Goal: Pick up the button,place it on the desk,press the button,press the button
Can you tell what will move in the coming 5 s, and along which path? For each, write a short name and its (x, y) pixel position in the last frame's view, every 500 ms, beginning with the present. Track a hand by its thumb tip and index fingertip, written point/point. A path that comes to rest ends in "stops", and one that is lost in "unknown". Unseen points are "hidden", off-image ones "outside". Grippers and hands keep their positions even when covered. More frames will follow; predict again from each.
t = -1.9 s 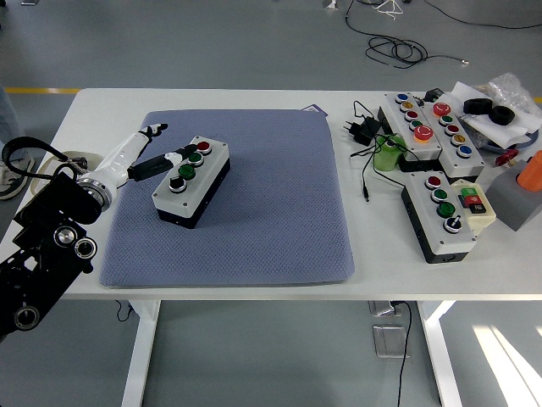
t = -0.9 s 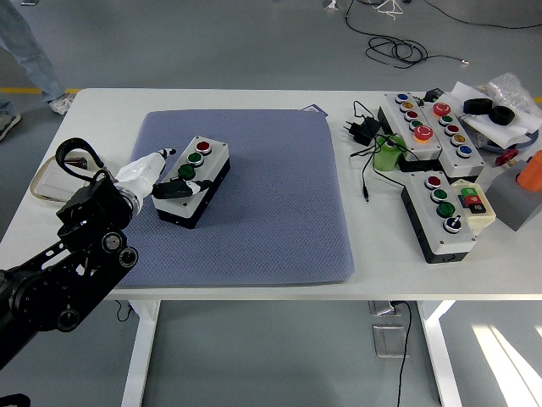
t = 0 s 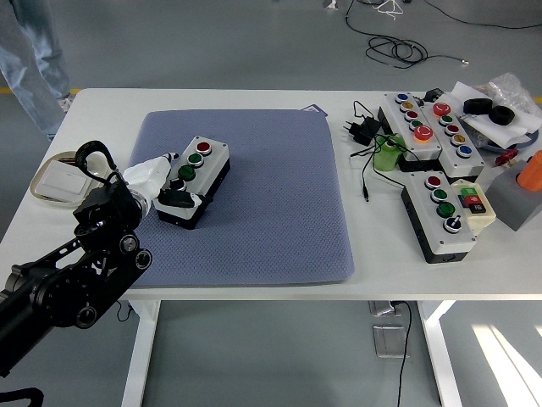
grey push-button control box: (191, 181) (189, 178) (187, 175) (185, 174) (182, 172) (196, 162) (246, 171) (252, 187) (249, 193) (248, 199) (245, 201)
white five-fingered robot hand: (207, 199)/(179, 155) (201, 196)/(172, 151) (190, 200)/(166, 151) (182, 200)/(163, 152) (179, 196)/(160, 151) (190, 188)/(174, 141) (230, 199)/(232, 148) (232, 210)/(244, 159) (228, 215)/(242, 165) (226, 220)/(240, 171) (223, 222)/(238, 174)

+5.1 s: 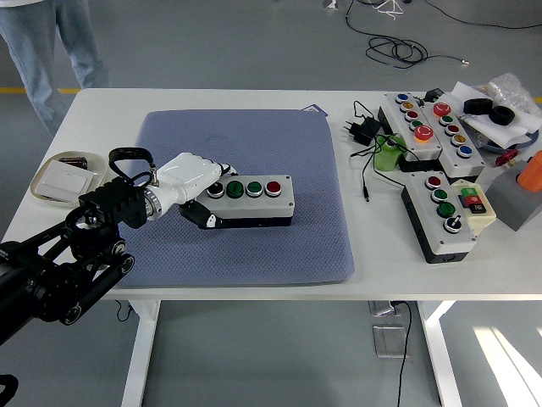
white five-fingered robot hand: (222, 223)/(237, 175) (220, 224)/(236, 176) (220, 225)/(236, 177) (220, 226)/(237, 178) (219, 223)/(238, 175) (226, 216)/(242, 163) (244, 193)/(256, 131) (263, 198)/(270, 145) (256, 211)/(263, 174) (247, 211)/(256, 182) (241, 213)/(251, 185)

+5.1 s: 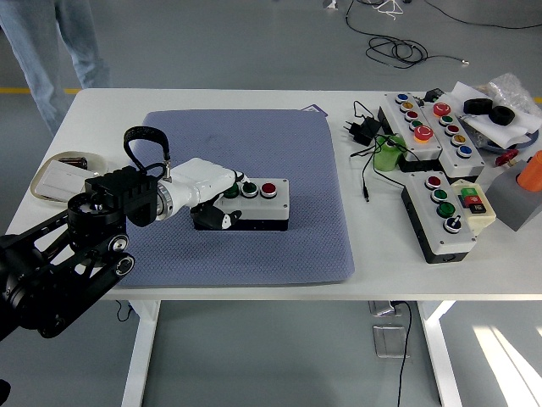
white five-fingered robot hand: (240, 214)/(251, 186) (240, 219)/(250, 189) (259, 204)/(271, 176) (258, 213)/(270, 183) (257, 216)/(269, 186) (253, 218)/(266, 188) (254, 204)/(267, 174) (256, 145)/(255, 111) (219, 84)/(210, 56) (164, 83)/(168, 67) (137, 89)/(145, 71)

